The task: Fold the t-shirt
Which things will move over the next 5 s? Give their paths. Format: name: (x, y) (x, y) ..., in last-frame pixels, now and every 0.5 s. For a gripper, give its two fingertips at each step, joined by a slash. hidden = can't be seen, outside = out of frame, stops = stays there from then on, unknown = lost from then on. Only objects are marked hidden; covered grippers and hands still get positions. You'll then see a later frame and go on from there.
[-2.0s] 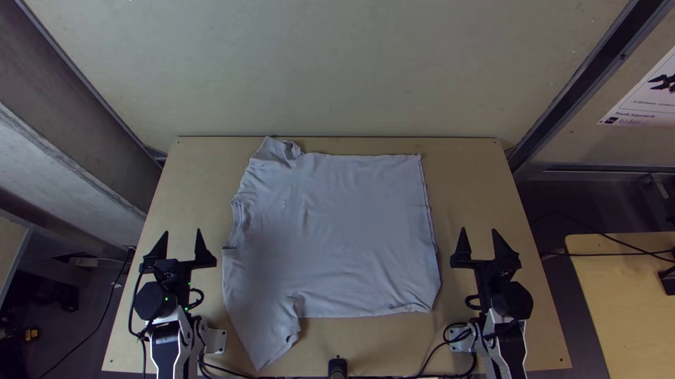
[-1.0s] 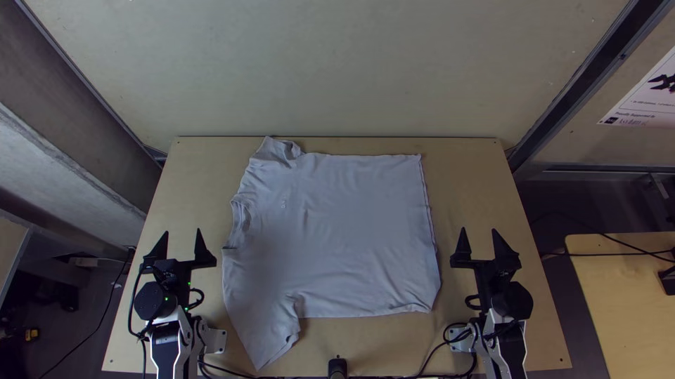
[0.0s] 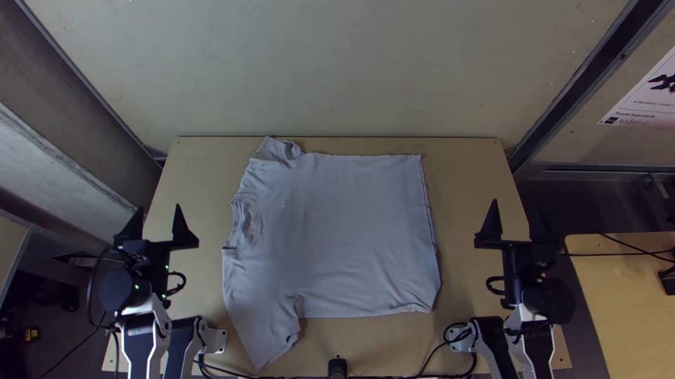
robot's left gripper: (145, 205)/(185, 202) (132, 144)/(175, 144) (165, 106)/(201, 106) (199, 114)/(229, 112) (229, 133)/(254, 132) (238, 148)/(262, 148) (246, 153)/(269, 154) (247, 153)/(270, 155) (247, 153)/(270, 155) (244, 150)/(268, 152) (245, 131)/(268, 133)
robot's right gripper: (492, 197)/(532, 199) (493, 137)/(535, 139) (472, 95)/(510, 97) (446, 102)/(477, 105) (424, 129)/(451, 134) (424, 131)/(450, 137) (422, 139)/(447, 145) (417, 149)/(441, 155) (407, 154)/(430, 160) (401, 155)/(424, 159) (402, 143)/(425, 148)

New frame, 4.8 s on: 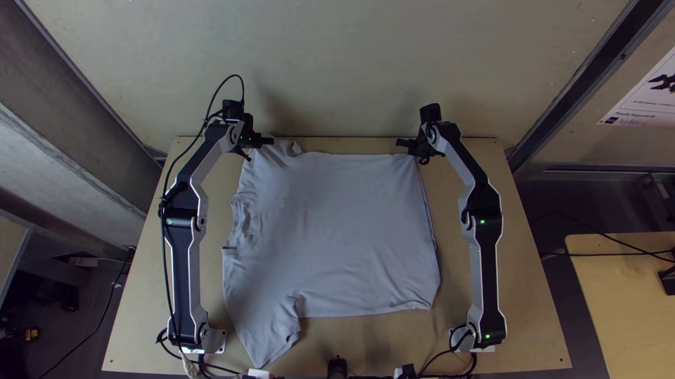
light grey t-shirt: (323, 239) (325, 224) (325, 224) (325, 229) (325, 234) (325, 237) (325, 241) stops
robot's left gripper: (244, 139)/(268, 141) (255, 121)/(258, 121) (256, 128)/(256, 128) (247, 134)/(247, 134) (242, 156)/(242, 156) (239, 182)/(239, 182) (238, 203)/(238, 203) (227, 208)/(252, 209) (218, 206)/(244, 207) (215, 232)/(244, 239) (219, 284)/(247, 294)
robot's right gripper: (401, 149)/(424, 154) (407, 137)/(429, 143) (407, 138)/(430, 144) (410, 139)/(434, 145) (411, 156)/(436, 160) (411, 169)/(437, 173) (409, 188)/(435, 190) (411, 195)/(437, 197) (424, 191)/(453, 194) (440, 212)/(472, 215) (442, 226)/(475, 231)

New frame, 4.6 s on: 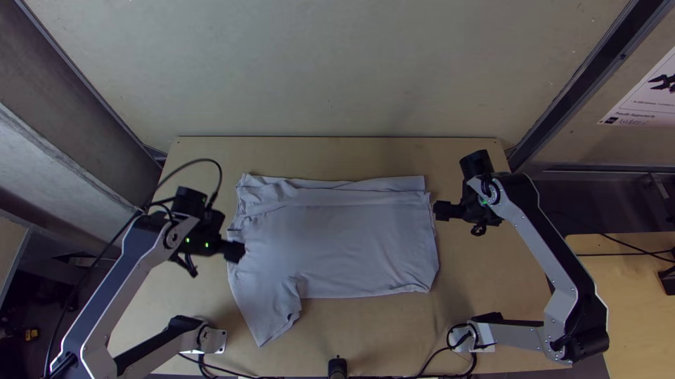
light grey t-shirt: (325, 243) (325, 243) (325, 243) (325, 243) (326, 242) (326, 242) (325, 242) (326, 235) (328, 223) (330, 211) (330, 205)
robot's left gripper: (217, 245)/(245, 254) (220, 291)/(248, 302) (226, 305)/(254, 316) (226, 306)/(253, 318) (232, 302)/(259, 315) (224, 288)/(252, 295) (221, 286)/(249, 292) (217, 265)/(246, 269) (226, 241)/(226, 241) (232, 197)/(232, 197) (239, 183)/(239, 183)
robot's right gripper: (441, 217)/(473, 220) (442, 227)/(475, 231) (440, 235)/(473, 239) (439, 251)/(472, 254) (431, 276)/(463, 278) (425, 279)/(456, 280) (415, 280)/(444, 280) (413, 267)/(441, 268) (413, 243)/(442, 245) (412, 212)/(440, 215) (409, 188)/(435, 191)

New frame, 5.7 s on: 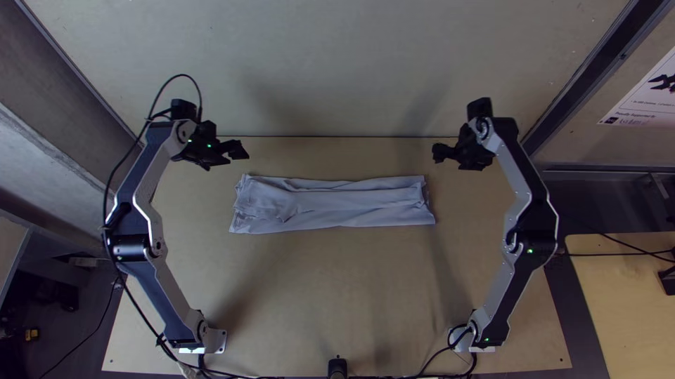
light grey t-shirt: (330, 203) (330, 203) (330, 203) (332, 203) (334, 203) (336, 203) (299, 204) (253, 205) (242, 205) (263, 204) (275, 206)
robot's left gripper: (226, 162)/(249, 157) (220, 187)/(236, 176) (220, 205)/(234, 195) (231, 211)/(240, 199) (260, 209)/(273, 200) (263, 207)/(284, 203) (225, 205)/(250, 202) (147, 197)/(177, 200) (179, 178)/(209, 192) (229, 175)/(256, 191) (270, 182)/(294, 200)
robot's right gripper: (433, 161)/(459, 167) (454, 137)/(483, 146) (458, 146)/(488, 154) (457, 165)/(487, 172) (459, 165)/(489, 172) (457, 175)/(487, 182) (457, 175)/(487, 182) (452, 172)/(481, 180) (451, 173)/(481, 181) (463, 179)/(492, 188) (466, 182)/(495, 191)

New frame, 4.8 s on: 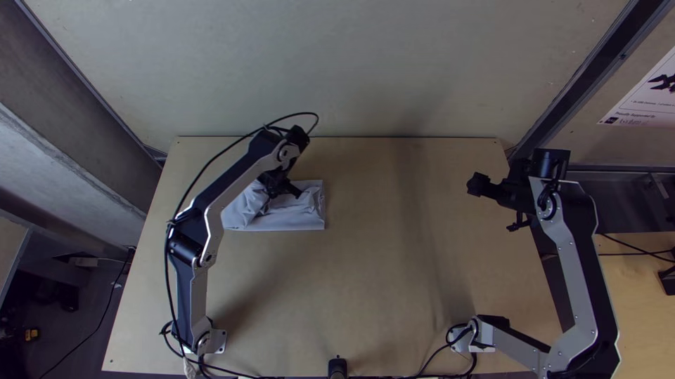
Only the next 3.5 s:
robot's left gripper: (256, 179)/(280, 196) (318, 193)/(343, 205) (333, 188)/(359, 194) (257, 133)/(290, 137) (138, 126)/(184, 129) (130, 185)/(175, 186) (147, 217)/(189, 217) (177, 227)/(213, 228)
robot's right gripper: (465, 181)/(494, 191) (462, 192)/(491, 202) (466, 192)/(495, 202) (501, 127)/(538, 131) (548, 114)/(603, 112) (526, 200)/(581, 197) (496, 221)/(541, 219) (460, 227)/(494, 225)

